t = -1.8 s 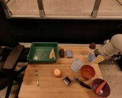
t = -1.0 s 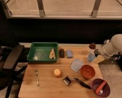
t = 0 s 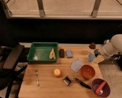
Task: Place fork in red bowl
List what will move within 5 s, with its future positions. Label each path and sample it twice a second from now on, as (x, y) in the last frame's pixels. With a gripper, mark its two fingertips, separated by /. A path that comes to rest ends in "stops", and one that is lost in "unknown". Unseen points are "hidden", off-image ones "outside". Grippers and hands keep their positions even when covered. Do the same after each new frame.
robot's right gripper: (95, 62)/(98, 52) (96, 61)/(99, 51) (89, 58)/(91, 47) (76, 60)/(75, 49) (67, 68)/(62, 56) (67, 68)/(62, 56) (61, 66)/(55, 55) (51, 66)/(42, 56) (44, 67)/(35, 59) (45, 68)/(37, 60) (45, 70)/(37, 62)

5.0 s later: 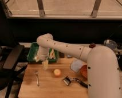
metal fork: (37, 78) (37, 78) (37, 78) (37, 78) (37, 78) (37, 78) (37, 78) (37, 78) (37, 80) (36, 78) (38, 73)
robot's right gripper: (45, 70)/(37, 62) (44, 70)/(36, 62) (39, 71)/(31, 64) (38, 73)/(31, 67) (39, 76)/(31, 69) (40, 77)/(33, 70) (40, 77)/(34, 71) (38, 75)/(36, 73) (38, 74)/(37, 74) (36, 71)/(36, 70) (37, 68)/(36, 68)

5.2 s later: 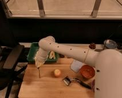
metal fork: (39, 71) (46, 66) (56, 62) (62, 60) (64, 60) (71, 58) (80, 57) (86, 60) (87, 64) (87, 69) (87, 73)
robot's right gripper: (38, 67)/(37, 66) (44, 62)/(43, 62) (54, 57)/(54, 57) (64, 56)/(63, 55) (64, 56)/(64, 55) (69, 54)/(69, 53) (81, 52)/(81, 51) (89, 55)/(89, 54) (88, 60)/(88, 59) (88, 64)/(88, 63) (87, 69)/(88, 65)

